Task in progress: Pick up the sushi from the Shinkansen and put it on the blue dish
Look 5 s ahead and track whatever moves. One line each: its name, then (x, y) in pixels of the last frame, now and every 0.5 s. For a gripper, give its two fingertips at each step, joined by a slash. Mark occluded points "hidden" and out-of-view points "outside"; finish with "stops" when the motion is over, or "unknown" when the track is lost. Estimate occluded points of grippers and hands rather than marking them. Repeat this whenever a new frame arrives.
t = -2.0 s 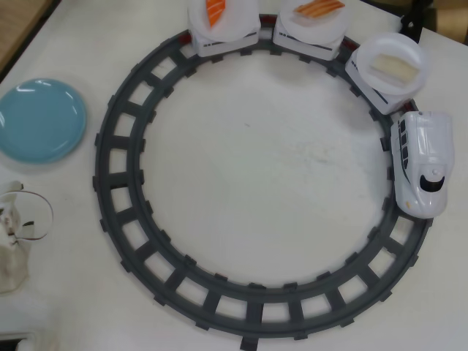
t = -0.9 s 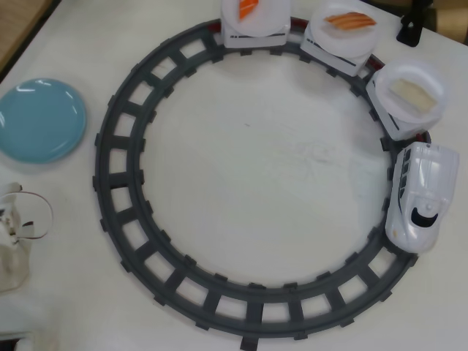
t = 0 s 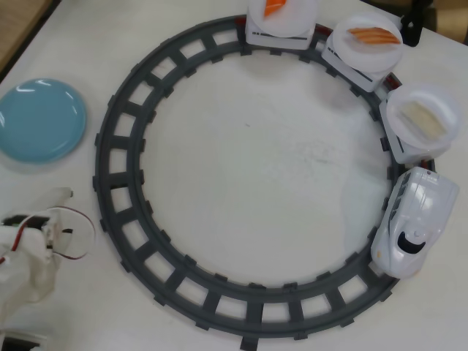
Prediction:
white sushi piece: (423, 121) (428, 135) (429, 150) (430, 165) (429, 180) (426, 194) (421, 208) (415, 223) (407, 237) (397, 250) (386, 262)
seared salmon sushi piece: (374, 36) (386, 46) (396, 58) (407, 69) (416, 82) (424, 95) (430, 110) (435, 125) (438, 141) (440, 157) (440, 174)
bright orange salmon sushi piece: (276, 3) (291, 4) (307, 5) (323, 7) (338, 11) (352, 18) (365, 25) (378, 35) (390, 45) (401, 56) (412, 70)
white toy Shinkansen locomotive: (415, 222) (408, 235) (399, 248) (389, 260) (378, 273) (365, 283) (352, 291) (336, 298) (320, 303) (302, 307) (283, 309)
train car with white plate: (420, 122) (426, 136) (427, 151) (429, 166) (429, 181) (426, 195) (422, 210) (417, 224) (409, 238) (400, 251) (389, 264)
train car with white plate: (363, 52) (375, 60) (386, 71) (396, 81) (405, 94) (412, 106) (418, 119) (424, 133) (428, 147) (430, 162) (430, 178)
train car with white plate: (282, 13) (296, 16) (310, 21) (323, 26) (336, 33) (349, 40) (361, 49) (373, 58) (384, 68) (394, 79) (403, 91)
white robot gripper: (72, 192)/(68, 196) (154, 221)/(150, 226) (202, 235)/(198, 241) (250, 249)/(247, 256) (269, 255)/(265, 263) (274, 266)/(271, 274) (269, 270)/(266, 278) (247, 283)/(245, 296) (223, 290)/(228, 322) (240, 298)/(248, 341) (274, 307)/(282, 350)

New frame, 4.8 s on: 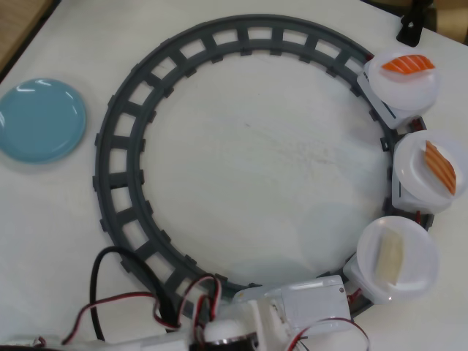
white sushi piece: (390, 257) (378, 269) (364, 278) (350, 287) hidden hidden hidden hidden hidden hidden hidden
seared salmon sushi piece: (440, 167) (439, 184) (435, 200) (430, 216) (423, 233) (414, 246) (404, 260) (390, 273) (376, 284) (360, 294) (343, 302)
bright orange salmon sushi piece: (408, 64) (418, 78) (426, 91) (433, 107) (438, 124) (442, 140) (445, 157) (444, 175) (441, 192) (437, 209) (432, 225)
white toy Shinkansen locomotive: (291, 309) (271, 310) (253, 309) (235, 306) (216, 301) (200, 293) (183, 285) (167, 275) (156, 263) (143, 250) (133, 235)
train car with white plate: (393, 259) (382, 271) (369, 282) (355, 290) (339, 298) (322, 303) (306, 307) (287, 309) (268, 309) (249, 308) (230, 305)
train car with white plate: (431, 172) (429, 187) (426, 203) (421, 217) (415, 232) (405, 245) (394, 258) (382, 271) (369, 281) (354, 290) (338, 297)
train car with white plate: (400, 86) (408, 99) (415, 112) (422, 126) (428, 140) (430, 155) (431, 170) (429, 186) (425, 202) (420, 218) (413, 232)
white robot gripper: (274, 307)/(282, 350) outside outside (333, 282)/(344, 317) (320, 271)/(332, 306) (310, 274)/(321, 308) (299, 291)/(307, 322) (282, 301)/(286, 319) (268, 298)/(272, 313) (248, 289)/(252, 303) (201, 255)/(208, 267)

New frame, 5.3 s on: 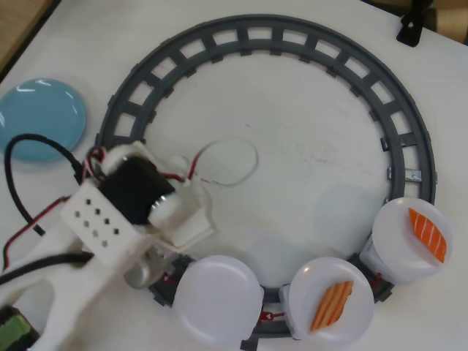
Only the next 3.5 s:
seared salmon sushi piece: (332, 306) (313, 308) (293, 310) (274, 312) (254, 310) (234, 307) (216, 301) (205, 296)
bright orange salmon sushi piece: (428, 235) (417, 249) (406, 263) (396, 277) (380, 289) (363, 299) (345, 307) (335, 312)
white toy Shinkansen locomotive: (127, 226) (124, 211) (121, 197) (118, 182) (116, 167) (114, 151) (115, 137) (116, 129)
train car with white plate: (219, 302) (203, 293) (187, 284) (171, 275) (158, 263) (146, 250) (135, 236) (129, 227)
train car with white plate: (328, 301) (311, 304) (293, 307) (276, 309) (256, 308) (237, 306) (220, 301) (209, 297)
train car with white plate: (409, 241) (398, 253) (387, 265) (376, 277) (361, 287) (346, 295) (330, 301) (321, 304)
white robot gripper: (156, 218)/(165, 229) (105, 188)/(114, 197) (53, 159)/(63, 165) (1, 129)/(12, 132) (7, 128)/(17, 131) (11, 127)/(22, 130) (10, 126)/(23, 130) (7, 126)/(23, 130)

